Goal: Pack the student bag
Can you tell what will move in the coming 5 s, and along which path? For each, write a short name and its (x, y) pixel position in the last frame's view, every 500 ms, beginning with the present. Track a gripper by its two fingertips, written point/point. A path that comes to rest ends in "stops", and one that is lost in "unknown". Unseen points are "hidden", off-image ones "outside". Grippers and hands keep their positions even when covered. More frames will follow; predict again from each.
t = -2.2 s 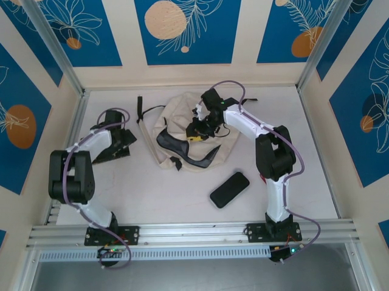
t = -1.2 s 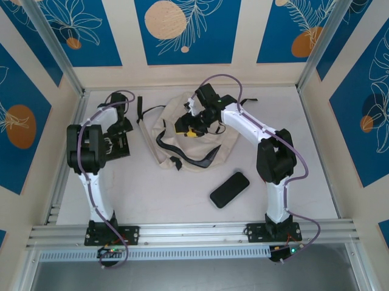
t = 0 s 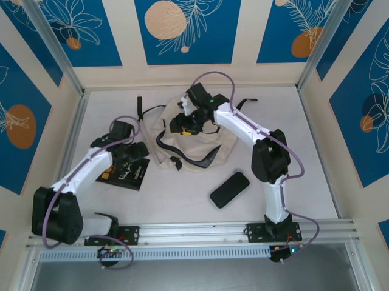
black book with orange title: (124, 170) (124, 170) (124, 170) (125, 170) (129, 167) (135, 162) (136, 162) (138, 160) (137, 158) (139, 157) (142, 149)
robot's left gripper: (128, 161)/(144, 154) (108, 186)/(122, 173) (113, 186)/(123, 176) (116, 186)/(124, 178) (119, 180)/(126, 173) (121, 175)/(129, 168) (121, 174)/(129, 168) (125, 172)/(131, 167) (126, 172)/(131, 167) (123, 172)/(135, 161) (132, 165)/(142, 150)
robot's right gripper: (171, 133)/(181, 134) (140, 154)/(149, 151) (140, 159)/(147, 156) (141, 162)/(147, 159) (148, 166)/(154, 163) (152, 172)/(160, 168) (148, 155)/(157, 152) (147, 158)/(154, 155) (147, 154)/(150, 153) (149, 151)/(149, 151) (153, 139)/(153, 139)

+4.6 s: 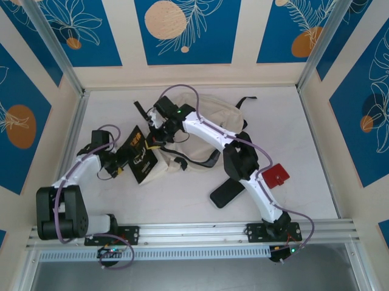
black book with orange title: (139, 156) (142, 147) (140, 144) (139, 140) (143, 133) (155, 122) (164, 113) (167, 111) (170, 108) stops
robot's left gripper: (123, 169)/(137, 156) (135, 165)/(144, 150) (140, 156)/(142, 151) (128, 149)/(130, 147) (139, 135)/(141, 133) (154, 119)/(155, 118) (157, 118)/(157, 117) (160, 118)/(160, 116) (161, 118)/(161, 116) (159, 127)/(163, 113) (165, 123)/(167, 109)
robot's right gripper: (148, 147)/(149, 147) (154, 138)/(154, 138) (155, 136)/(162, 138) (173, 129)/(186, 133) (170, 120)/(180, 127) (171, 116)/(177, 126) (176, 113)/(178, 122) (177, 107)/(179, 118) (180, 111)/(180, 115) (186, 102)/(186, 104) (186, 103)/(186, 105)

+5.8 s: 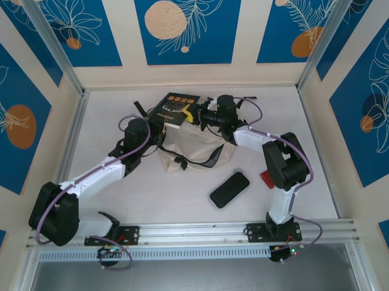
black book with orange title: (174, 109) (162, 119) (131, 130) (116, 137) (118, 139) (131, 140) (149, 140) (160, 137) (168, 131) (180, 130) (189, 131)
robot's left gripper: (164, 122)/(164, 117) (156, 125)/(156, 124) (122, 127)/(123, 126) (113, 141)/(114, 140) (115, 141)/(117, 140) (118, 144)/(119, 143) (134, 143)/(135, 142) (145, 143)/(146, 142) (157, 135)/(157, 135) (173, 133)/(173, 132) (185, 126)/(186, 125)
robot's right gripper: (183, 110)/(183, 112) (187, 113)/(194, 123) (183, 133)/(195, 136) (172, 150)/(181, 150) (179, 149)/(182, 149) (181, 118)/(182, 118) (177, 105)/(178, 105) (176, 105)/(176, 105) (174, 104)/(174, 104) (175, 99)/(175, 99) (178, 99)/(178, 99)

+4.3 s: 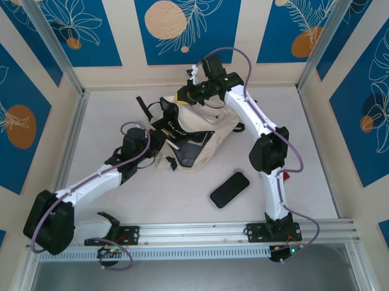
black book with orange title: (176, 130) (188, 131) (191, 130) (191, 130) (190, 132) hidden hidden hidden hidden hidden hidden
beige backpack: (194, 130) (194, 129) (195, 130) (196, 130) (195, 132) (194, 132) (193, 132) (192, 132) (191, 132) (188, 134) (184, 136)
robot's left gripper: (166, 135)/(166, 134) (183, 126)/(184, 125) (187, 128)/(189, 125) (186, 137)/(192, 126) (178, 142)/(187, 130) (138, 143)/(151, 128) (144, 125)/(161, 117) (166, 116)/(177, 113) (183, 121)/(191, 119) (170, 133)/(178, 131) (159, 140)/(171, 133)
robot's right gripper: (175, 100)/(175, 100) (176, 98)/(177, 98) (179, 99)/(179, 100) (182, 101)/(182, 101) (184, 106)/(185, 106) (187, 130)/(187, 130) (191, 132)/(201, 135) (209, 130)/(219, 137) (207, 132)/(216, 139) (194, 115)/(201, 120) (188, 108)/(197, 111)

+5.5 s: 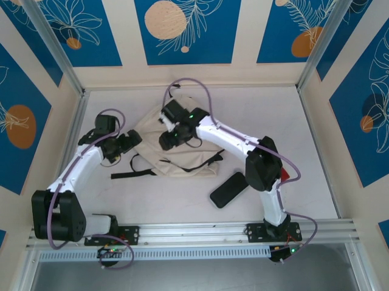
robot's left gripper: (120, 154)/(137, 141) (106, 164)/(122, 149) (108, 166)/(123, 149) (110, 166)/(124, 150) (110, 166)/(125, 150) (115, 167)/(128, 150) (132, 165)/(140, 152) (157, 164)/(162, 157) (161, 161)/(165, 154) (163, 156)/(163, 156) (160, 154)/(160, 154)
robot's right gripper: (166, 144)/(176, 139) (162, 167)/(167, 161) (161, 161)/(165, 156) (163, 163)/(167, 157) (165, 164)/(169, 159) (169, 153)/(169, 152) (170, 155)/(170, 155) (169, 157)/(170, 157) (168, 158)/(169, 158) (172, 156)/(172, 156) (187, 155)/(187, 155)

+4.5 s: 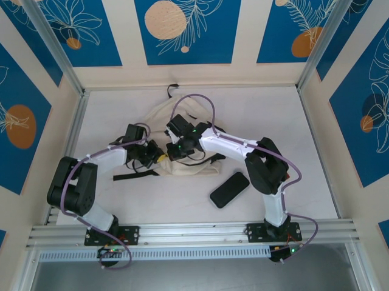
beige backpack: (181, 137) (179, 136) (176, 136) (171, 136) (170, 136) (170, 136) (170, 136) (167, 137) (164, 137) stops
robot's left gripper: (163, 156)/(163, 156) (160, 154)/(160, 154) (153, 152)/(153, 152) (128, 153)/(136, 143) (144, 167)/(150, 156) (151, 163)/(153, 158) (151, 161)/(151, 161) (146, 159)/(146, 159) (132, 159)/(135, 154) (141, 160)/(149, 144) (149, 158)/(150, 155)
robot's right gripper: (171, 156)/(172, 156) (186, 155)/(187, 155) (197, 153)/(198, 153) (164, 150)/(165, 150) (157, 148)/(157, 148) (164, 153)/(164, 153) (183, 155)/(183, 155) (192, 150)/(192, 150) (174, 148)/(174, 148) (166, 145)/(166, 145) (179, 155)/(179, 155)

